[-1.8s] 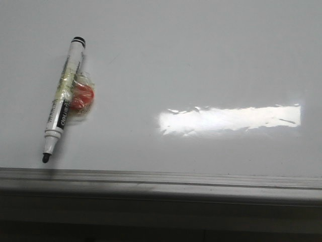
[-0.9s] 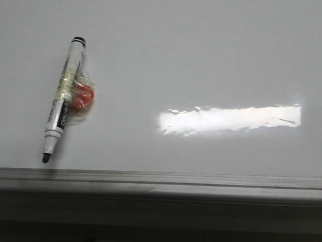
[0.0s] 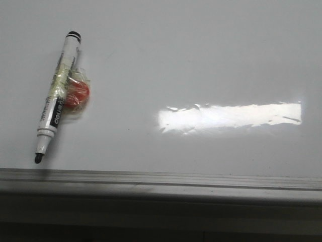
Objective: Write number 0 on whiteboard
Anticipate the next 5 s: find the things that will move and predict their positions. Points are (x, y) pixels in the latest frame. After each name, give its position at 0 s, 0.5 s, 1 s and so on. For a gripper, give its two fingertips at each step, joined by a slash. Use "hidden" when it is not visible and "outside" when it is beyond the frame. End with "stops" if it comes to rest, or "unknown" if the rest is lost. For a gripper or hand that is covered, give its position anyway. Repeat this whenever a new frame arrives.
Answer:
white marker with taped red magnet: (59, 93) (66, 94) (66, 94) (66, 94) (78, 94) (96, 51) (83, 43) (53, 53) (57, 35) (67, 30) (75, 30)
black robot gripper: outside outside outside (63, 98)/(20, 101) (100, 126)/(69, 128) (88, 108)/(65, 103) (65, 119)/(44, 110) (37, 140)/(16, 127) (45, 107)/(25, 99) (54, 99)/(34, 92) (62, 100)/(41, 92)

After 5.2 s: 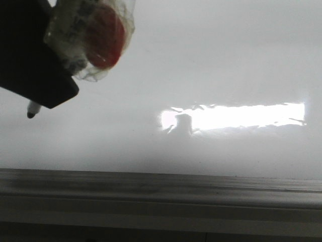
white marker with taped red magnet: (78, 30) (80, 36) (100, 61) (148, 55) (203, 34) (259, 13) (248, 9) (233, 10) (241, 26) (266, 46) (298, 44)
black robot gripper: (64, 100)/(43, 93) (61, 111)/(40, 101) (89, 64)/(28, 51) outside outside outside outside outside (233, 8)/(253, 6) (254, 24)/(279, 23) (288, 20)/(308, 20)

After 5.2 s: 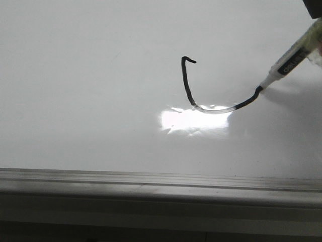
white marker with taped red magnet: (317, 34) (312, 15) (287, 0) (250, 0) (224, 3) (219, 7) (227, 0) hidden (76, 0) hidden hidden
black robot gripper: (309, 10)/(321, 9) (304, 0)/(321, 0) outside outside outside outside outside outside outside outside outside

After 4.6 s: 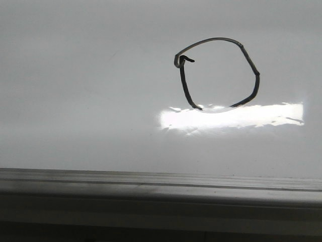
white marker with taped red magnet: hidden hidden hidden hidden hidden hidden hidden (112, 31) (126, 46) (131, 103) (134, 150)
black robot gripper: outside outside outside outside outside outside outside (127, 79)/(106, 84) (141, 91)/(120, 96) (153, 84)/(120, 91) (163, 78)/(120, 87)

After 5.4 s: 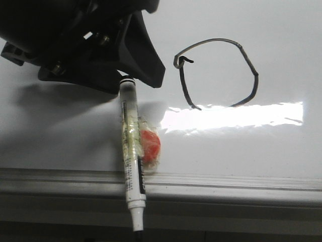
black robot gripper: (163, 78)/(120, 87) (158, 76)/(116, 83) (149, 66)/(107, 70) (124, 4)/(85, 6) outside outside outside outside outside outside outside

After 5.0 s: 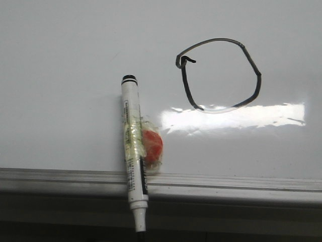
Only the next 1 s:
white marker with taped red magnet: (136, 150) (133, 150) (129, 149)

